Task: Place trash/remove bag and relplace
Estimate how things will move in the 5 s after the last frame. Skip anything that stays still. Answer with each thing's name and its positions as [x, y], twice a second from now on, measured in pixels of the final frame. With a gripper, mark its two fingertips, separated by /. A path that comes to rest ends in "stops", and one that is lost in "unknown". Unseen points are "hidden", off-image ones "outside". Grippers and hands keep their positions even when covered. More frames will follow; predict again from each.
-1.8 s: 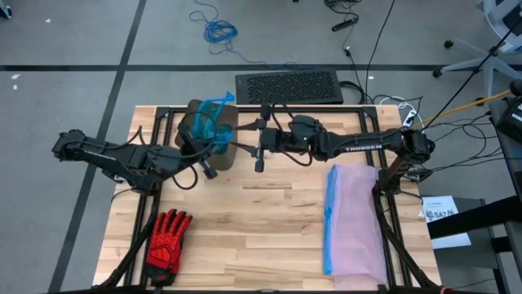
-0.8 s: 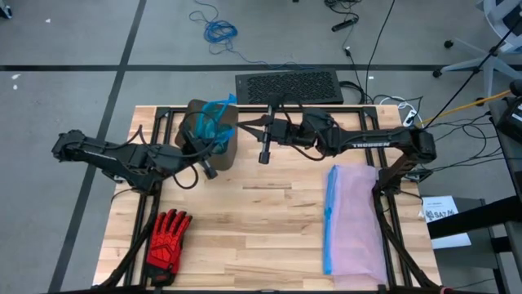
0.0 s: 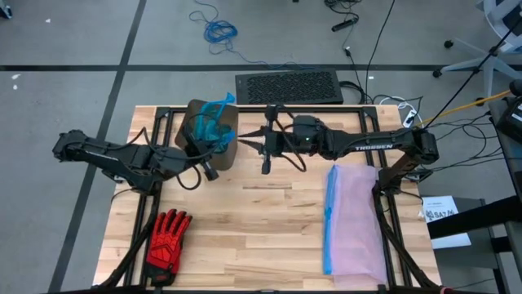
teal filled trash bag: [213, 129] [214, 129] [215, 129] [216, 131] [218, 134] [218, 132] [218, 131] [215, 126] [213, 121] [210, 118] [206, 116]
robot's left gripper: [223, 139]/[223, 139] [225, 141]/[225, 141] [226, 142]/[226, 142] [227, 143]/[229, 146] [227, 142]/[231, 150] [224, 139]/[229, 146] [222, 136]/[227, 144] [215, 124]/[216, 124] [211, 110]/[211, 110] [216, 111]/[216, 111] [220, 114]/[220, 114]
robot's right gripper: [238, 139]/[239, 136] [237, 142]/[238, 126] [232, 133]/[232, 133] [234, 135]/[234, 135] [238, 137]/[238, 137] [244, 136]/[244, 136] [251, 128]/[251, 128] [250, 124]/[253, 113] [236, 124]/[240, 108] [213, 120]/[213, 104] [185, 125]/[184, 111]

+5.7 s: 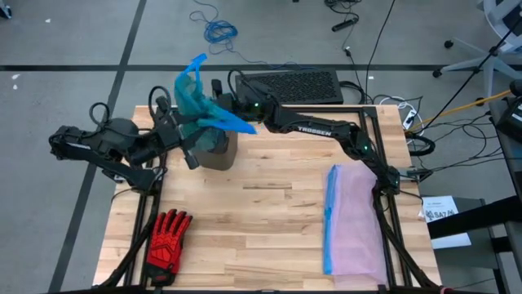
teal filled trash bag: [201, 114] [224, 106] [260, 81] [282, 103] [295, 119] [320, 113] [323, 118] [324, 123] [319, 122] [318, 118] [324, 112]
robot's left gripper: [212, 114]/[216, 122] [202, 115]/[206, 125] [200, 117]/[204, 124] [196, 129]/[196, 129] [196, 130]/[196, 130] [203, 133]/[203, 133] [210, 137]/[210, 137] stops
robot's right gripper: [188, 113]/[188, 113] [209, 85]/[209, 85] [244, 71]/[244, 71] [264, 96]/[264, 96] [289, 115]/[289, 115] [316, 98]/[316, 98] [321, 113]/[321, 113] [326, 127]/[326, 127] [324, 118]/[325, 118] [324, 108]/[334, 104] [329, 94]/[342, 88]

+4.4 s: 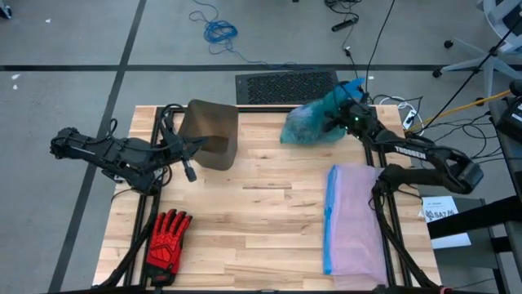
robot's left gripper: [211, 139]/[211, 139] [211, 138]/[211, 138] [211, 139]/[211, 139] [211, 139]/[211, 139] [211, 139]/[211, 139] [211, 139]/[211, 139] [212, 140]/[212, 140] [215, 146]/[215, 146] [220, 151]/[220, 151] stops
robot's right gripper: [324, 110]/[332, 106] [328, 96]/[341, 91] [327, 108]/[340, 101] [335, 100]/[348, 92] [349, 97]/[353, 94] [336, 115]/[336, 115] [335, 121]/[335, 121] [339, 120]/[339, 120] [335, 144]/[335, 144] [338, 121]/[339, 121] [343, 106]/[355, 98]

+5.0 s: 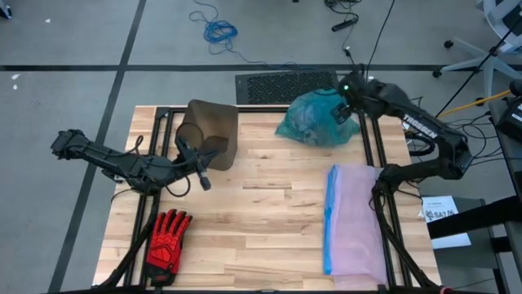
pink trash bag with blue rim: [354, 224] [354, 224] [354, 224] [354, 224] [354, 224] [353, 225] [336, 218] [306, 182] [275, 161] [267, 162] [273, 165]
robot's left gripper: [220, 150]/[221, 152] [220, 151]/[220, 151] [220, 151]/[220, 152] [220, 152]/[220, 152] [220, 152]/[220, 152] [220, 152]/[220, 152] [220, 152]/[220, 152] [223, 153]/[223, 153] [221, 146]/[222, 148] [227, 136]/[234, 150] [244, 142]/[250, 158]
robot's right gripper: [343, 106]/[355, 98] [341, 134]/[343, 132] [347, 179]/[347, 179] [335, 190]/[345, 185] [331, 187]/[344, 181] [337, 185]/[337, 185] [311, 176]/[311, 176] [288, 141]/[288, 141] [274, 133]/[274, 133] [269, 140]/[269, 140] [267, 142]/[267, 142]

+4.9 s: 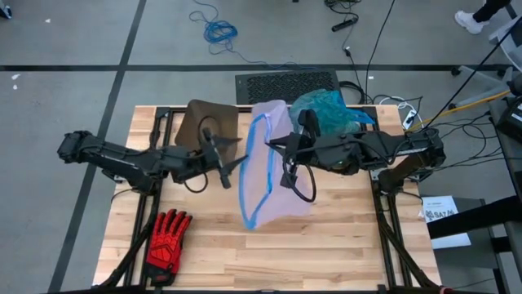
pink trash bag with blue rim: [273, 165] [274, 164] [275, 163] [264, 155] [244, 142] [228, 115] [212, 90] [200, 85] [194, 79] [191, 96] [198, 109]
robot's left gripper: [242, 141]/[248, 156] [246, 145]/[251, 161] [246, 148]/[251, 163] [251, 147]/[257, 158] [229, 129]/[230, 129] [200, 80]/[200, 80] [169, 54]/[169, 54] [159, 43]/[159, 43] [153, 36]/[153, 36] [165, 59]/[165, 59] [173, 78]/[173, 78]
robot's right gripper: [267, 142]/[267, 142] [267, 142]/[267, 142] [265, 139]/[265, 139] [254, 142]/[254, 142] [266, 129]/[266, 129] [266, 101]/[266, 101] [260, 80]/[260, 80] [257, 69]/[257, 69] [240, 63]/[240, 63] [225, 85]/[225, 85] [228, 109]/[228, 109]

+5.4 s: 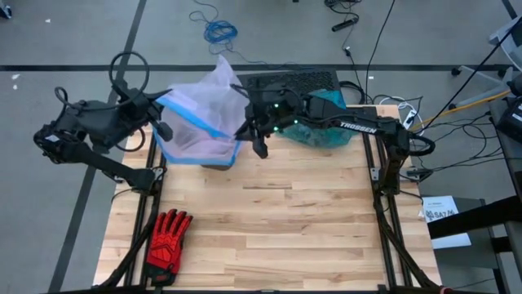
pink trash bag with blue rim: [203, 119] [204, 119] [206, 123] [207, 131] [206, 150] [206, 171] [210, 173] [211, 173] [211, 173] [210, 173] [199, 176]
brown trash bin: [208, 135] [208, 135] [208, 135] [207, 138] [203, 149] [195, 166] [186, 178] stops
robot's left gripper: [175, 91]/[175, 91] [175, 94]/[175, 94] [181, 101]/[181, 101] [183, 105]/[183, 105] [187, 112]/[187, 112] [187, 118]/[187, 118] [187, 122]/[187, 122] stops
robot's right gripper: [234, 138]/[234, 138] [237, 116]/[238, 104] [237, 66]/[237, 65] [216, 121]/[216, 121] [221, 148]/[221, 148] [220, 171]/[220, 171] [234, 161]/[234, 158] [284, 161]/[284, 150] [283, 210]/[280, 202] [241, 207]/[241, 199] [210, 222]/[210, 208]

